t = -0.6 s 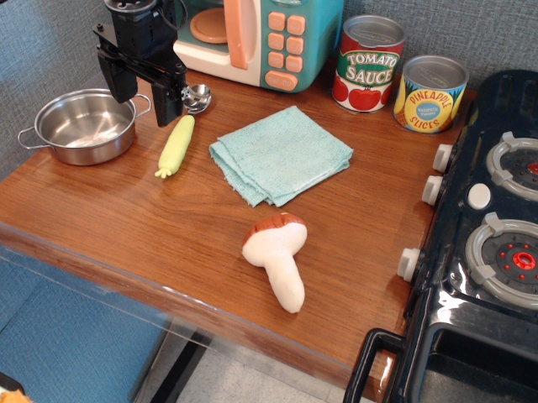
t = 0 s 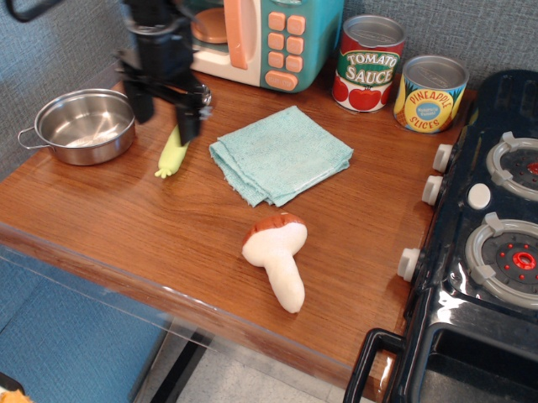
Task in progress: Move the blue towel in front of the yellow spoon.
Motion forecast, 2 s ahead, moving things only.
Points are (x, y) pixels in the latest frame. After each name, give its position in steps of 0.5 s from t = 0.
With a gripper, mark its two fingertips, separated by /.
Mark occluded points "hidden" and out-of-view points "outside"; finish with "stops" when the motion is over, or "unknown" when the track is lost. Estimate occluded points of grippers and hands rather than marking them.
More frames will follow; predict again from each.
light blue folded towel: (280, 155) (280, 155) (280, 155) (225, 185) (158, 217)
black robot gripper: (143, 121)/(187, 143) (199, 128)/(242, 149) (255, 135)/(296, 156) (202, 159)/(241, 183) (137, 187)/(175, 214)

